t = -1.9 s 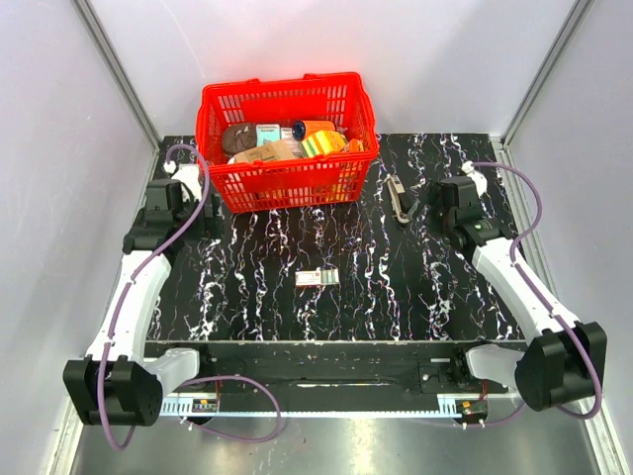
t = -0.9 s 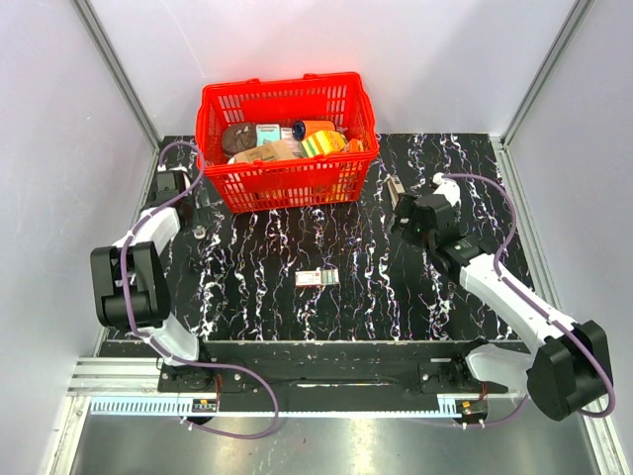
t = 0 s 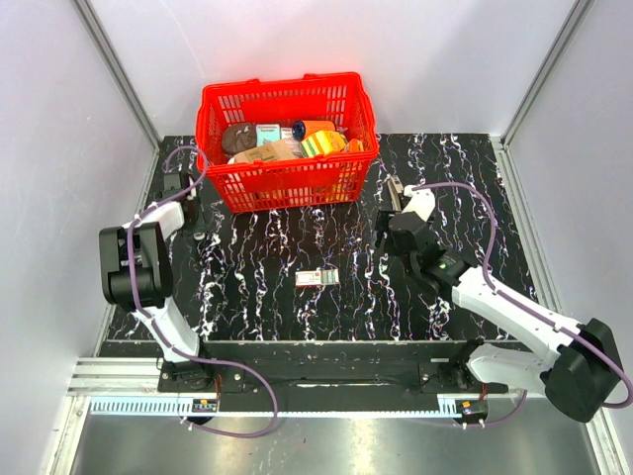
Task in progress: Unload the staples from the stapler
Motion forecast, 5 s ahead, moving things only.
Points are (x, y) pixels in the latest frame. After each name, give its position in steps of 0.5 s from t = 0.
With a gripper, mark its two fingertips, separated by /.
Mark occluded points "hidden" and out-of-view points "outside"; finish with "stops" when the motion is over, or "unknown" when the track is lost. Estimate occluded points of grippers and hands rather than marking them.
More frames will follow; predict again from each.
light blue stapler: (200, 221) (219, 247) (246, 259) (265, 264) (269, 265) (269, 265) (269, 265) (268, 265) (267, 264) (267, 259) (259, 245)
left gripper: (194, 220)/(206, 219) (212, 251)/(225, 253) (239, 263)/(251, 266) (257, 266)/(271, 271) (250, 261)/(263, 244) (224, 257)/(227, 226) (210, 258)/(209, 222) (211, 258)/(210, 224) (212, 258)/(210, 224) (219, 269)/(222, 239) (228, 284)/(247, 271)
right gripper: (377, 246)/(382, 217) (379, 253)/(383, 223) (382, 260)/(385, 229) (374, 263)/(378, 234) (330, 262)/(330, 231) (271, 269)/(261, 240) (242, 272)/(225, 246) (239, 269)/(221, 246) (240, 271)/(221, 247) (258, 270)/(245, 251) (260, 259)/(256, 241)

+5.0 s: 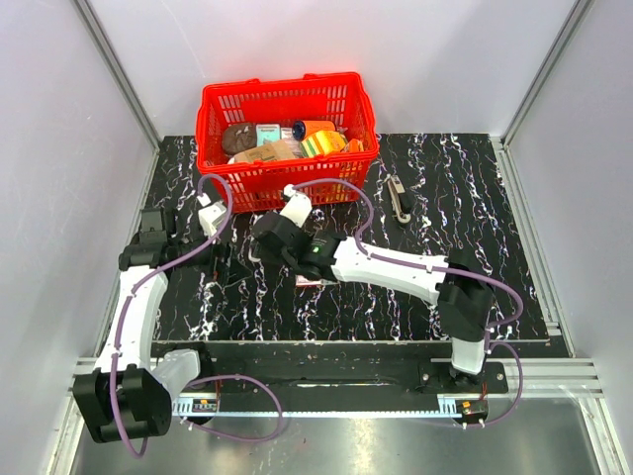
light blue stapler: (258, 244) (252, 240) (252, 240) (253, 243) (257, 248) (260, 255) (264, 271) (263, 270) (259, 265) (266, 250) (267, 261)
left gripper: (228, 285)/(249, 273) (228, 283)/(251, 273) (227, 277)/(251, 268) (226, 272)/(247, 263) (232, 268)/(244, 257) (242, 259)/(249, 249) (256, 267)/(259, 258) (258, 270)/(260, 261) (252, 265)/(255, 255) (232, 298)/(255, 285) (223, 275)/(247, 257)
right gripper: (260, 258)/(256, 240) (251, 256)/(255, 239) (251, 257)/(256, 240) (253, 262)/(259, 245) (260, 270)/(267, 250) (264, 277)/(268, 257) (271, 294)/(270, 272) (274, 295)/(271, 276) (268, 291)/(265, 272) (271, 273)/(270, 253) (264, 276)/(275, 266)

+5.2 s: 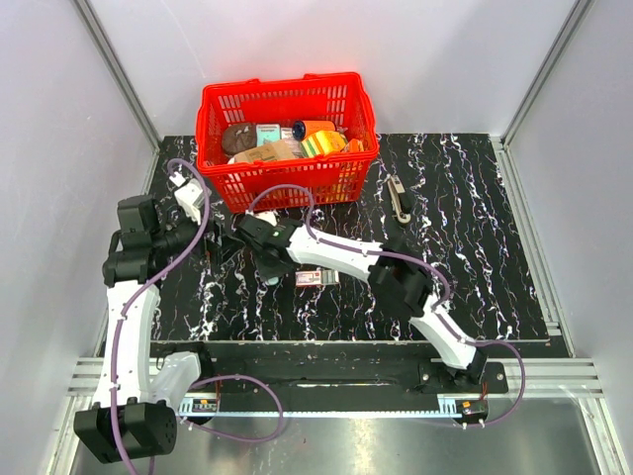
beige and black stapler: (399, 199) (399, 199) hidden hidden (399, 199) (399, 199) (399, 199) (397, 216) (381, 242) (366, 259) (357, 254)
left gripper: (220, 264)/(243, 244) (211, 249)/(232, 232) (213, 243)/(227, 220) (223, 245)/(227, 211) (226, 249)/(231, 216) (227, 252)/(233, 222) (229, 255)/(235, 225) (234, 260)/(242, 231) (237, 268)/(247, 239) (240, 273)/(251, 245) (256, 281)/(270, 257)
right gripper: (261, 278)/(278, 272) (252, 277)/(279, 270) (286, 251)/(313, 248) (348, 216)/(372, 218) (382, 213)/(407, 213) (388, 205)/(410, 203) (391, 203)/(409, 201) (390, 217)/(405, 218) (373, 243)/(389, 245) (358, 261)/(374, 262) (350, 260)/(364, 255)

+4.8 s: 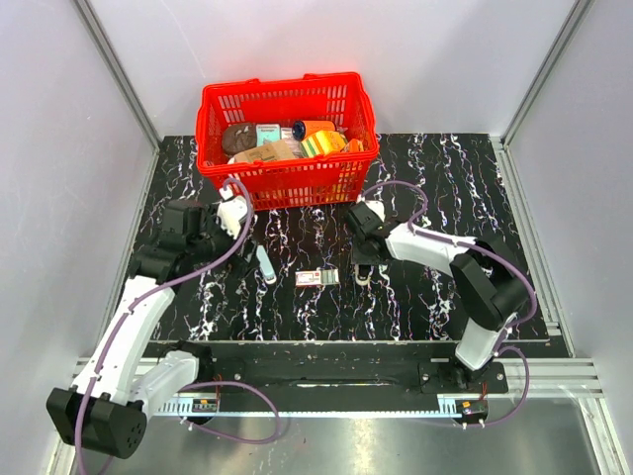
beige and black stapler: (363, 261) (344, 240) (332, 238) (330, 237) (332, 237) (333, 235) (336, 235) (339, 239) (340, 245) (355, 238) (386, 239)
red and white staple box: (318, 278) (318, 278) (318, 278) (318, 278) (318, 278) (318, 278) (318, 278) (318, 278) (318, 278) (327, 293) (344, 323)
left gripper: (244, 276)/(255, 247) (279, 290)/(298, 277) (294, 288)/(313, 265) (306, 279)/(321, 258) (310, 267)/(322, 249) (313, 256)/(322, 241) (320, 243)/(325, 231) (327, 237)/(331, 225) (329, 242)/(333, 230) (317, 244)/(323, 231) (296, 250)/(307, 237)
right gripper: (355, 263)/(372, 264) (341, 253)/(348, 236) (331, 253)/(339, 236) (328, 253)/(337, 238) (329, 258)/(338, 242) (330, 265)/(339, 248) (334, 267)/(341, 248) (341, 269)/(345, 249) (350, 274)/(350, 251) (365, 257)/(366, 237) (385, 246)/(391, 234)

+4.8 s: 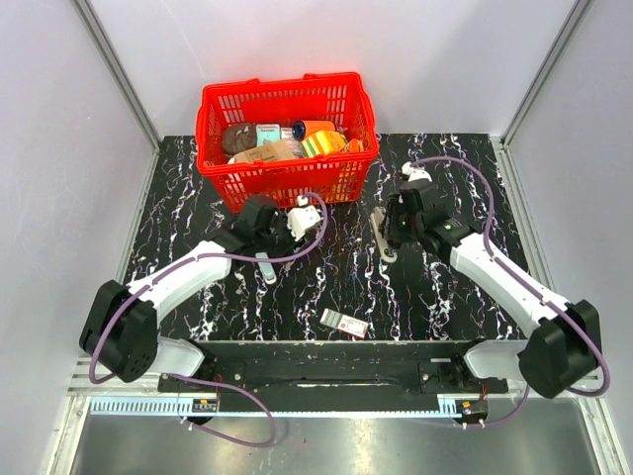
beige and black stapler: (384, 235) (392, 248) hidden (391, 249) stops
left gripper: (300, 250)/(311, 237) (288, 249)/(299, 237) (284, 249)/(296, 237) (282, 247)/(294, 235) (279, 243)/(291, 231) (275, 241)/(287, 229) (271, 241)/(283, 229) (268, 241)/(280, 229) stops
right gripper: (386, 244)/(386, 226) (385, 249)/(400, 249) (362, 273)/(368, 252) (348, 315)/(348, 290) (349, 341)/(346, 320) (355, 334)/(351, 313) (353, 322)/(344, 303) (343, 307)/(331, 293) (336, 302)/(327, 284) (336, 314)/(324, 294) (333, 325)/(315, 301)

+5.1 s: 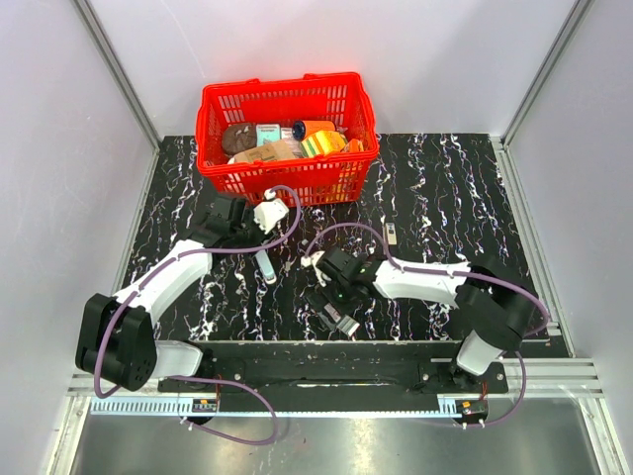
red and white staple box: (337, 318) (337, 318) (337, 318) (331, 312) (325, 308) (324, 307) (323, 308) (320, 306) stops
left gripper: (265, 239)/(277, 228) (265, 239)/(277, 228) (263, 239)/(275, 227) (260, 237)/(272, 225) (251, 232)/(263, 220) (251, 232)/(263, 220) (251, 232)/(263, 220) (251, 233)/(263, 221) (273, 242)/(284, 231) (294, 256)/(306, 247) (285, 270)/(299, 259)
right gripper: (331, 328)/(313, 302) (330, 327)/(308, 302) (331, 326)/(309, 303) (326, 317)/(301, 302) (323, 316)/(292, 309) (320, 317)/(294, 308) (331, 327)/(315, 309) (334, 329)/(322, 312) (341, 327)/(330, 309) (337, 328)/(328, 309) (339, 321)/(337, 291)

